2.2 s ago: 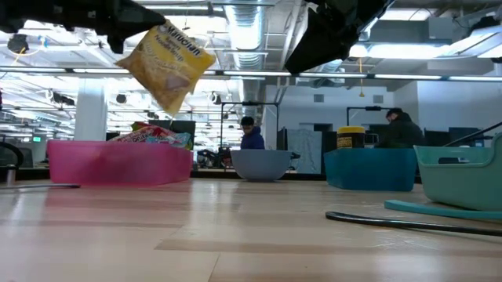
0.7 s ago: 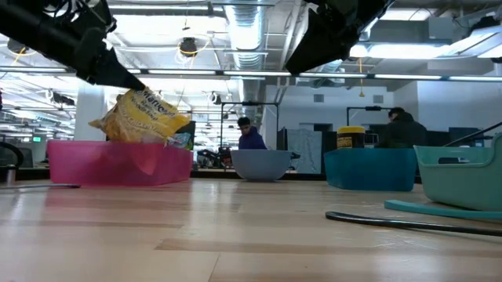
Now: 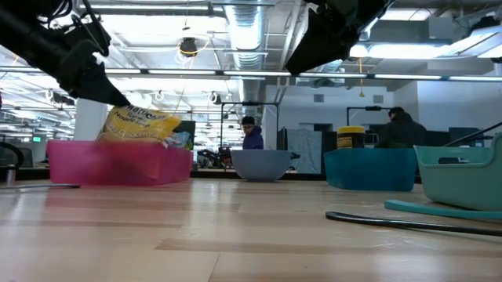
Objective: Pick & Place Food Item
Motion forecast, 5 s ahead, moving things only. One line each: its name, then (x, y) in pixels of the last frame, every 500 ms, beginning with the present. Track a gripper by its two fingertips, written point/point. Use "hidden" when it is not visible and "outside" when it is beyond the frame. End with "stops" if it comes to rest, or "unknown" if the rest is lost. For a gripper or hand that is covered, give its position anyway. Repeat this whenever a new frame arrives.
robot's left gripper: (129, 108)/(129, 108) (123, 114)/(123, 114) (117, 121)/(117, 121) (116, 121)/(116, 121) (115, 123)/(116, 122) (119, 118)/(124, 115) (119, 117)/(126, 113) (122, 115)/(129, 109) (148, 76)/(153, 65) (157, 37)/(145, 7) (159, 36)/(142, 4)
robot's right gripper: (287, 69)/(290, 72) (287, 69)/(290, 72) (287, 69)/(290, 72) (287, 71)/(290, 74) (287, 71)/(290, 74) (287, 71)/(290, 74) (287, 71)/(290, 74) (287, 71)/(290, 74) (286, 73)/(289, 76) (286, 73)/(289, 76) (292, 75)/(295, 82)

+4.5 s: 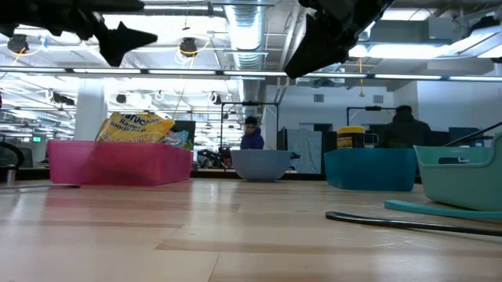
mint green basket: (480, 175) (480, 175) (480, 175) (480, 175) (480, 175) (480, 175) (480, 175) (491, 176) (495, 176) stops
robot's right gripper: (286, 73)/(289, 76) (292, 75)/(295, 82) (368, 93)/(372, 102) (385, 92)/(383, 98) (383, 115)/(383, 115) (388, 160)/(388, 160) (422, 173)/(422, 173) (462, 176)/(462, 176) (451, 176)/(451, 176) outside outside

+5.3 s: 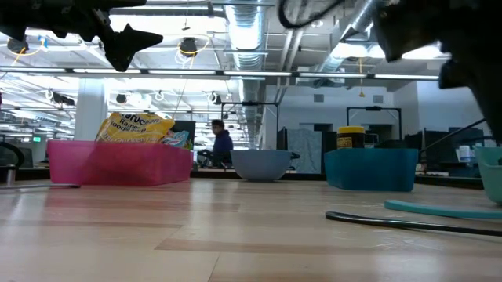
robot's left gripper: (162, 37)/(146, 2) (162, 36)/(147, 1) (165, 25)/outside stops

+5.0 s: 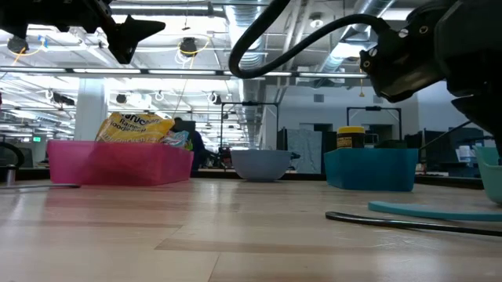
teal plastic utensil: (474, 216) (470, 217) (466, 211) (459, 199) (431, 132) (447, 61) (483, 44) (491, 74) (494, 90) (495, 106) (496, 122)
robot's right gripper: outside outside outside outside (427, 143)/(428, 144) (432, 59)/(434, 60) (500, 53)/outside outside outside outside outside

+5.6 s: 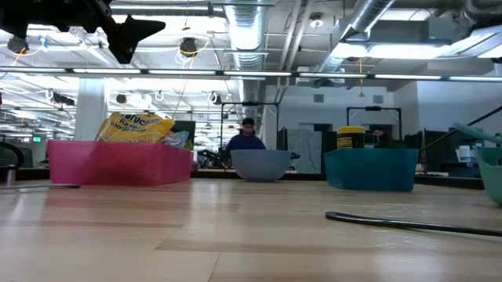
robot's left gripper: (165, 24)/outside (165, 24)/outside (165, 24)/outside (165, 24)/outside (165, 24)/outside (165, 24)/outside (165, 24)/outside (165, 24)/outside (165, 23)/outside (166, 17)/outside (166, 13)/outside
robot's right gripper: outside outside outside outside outside outside outside (392, 38)/(400, 57) (405, 74)/(410, 89) (427, 78)/(429, 85) (450, 78)/(450, 78)

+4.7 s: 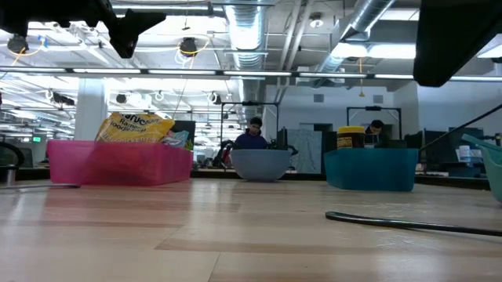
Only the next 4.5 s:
robot's right gripper: (429, 83)/(430, 85) (459, 73)/(459, 73) outside (436, 13)/(436, 13) (487, 37)/(487, 37) (493, 91)/(493, 91) (496, 90)/(496, 90) outside outside outside

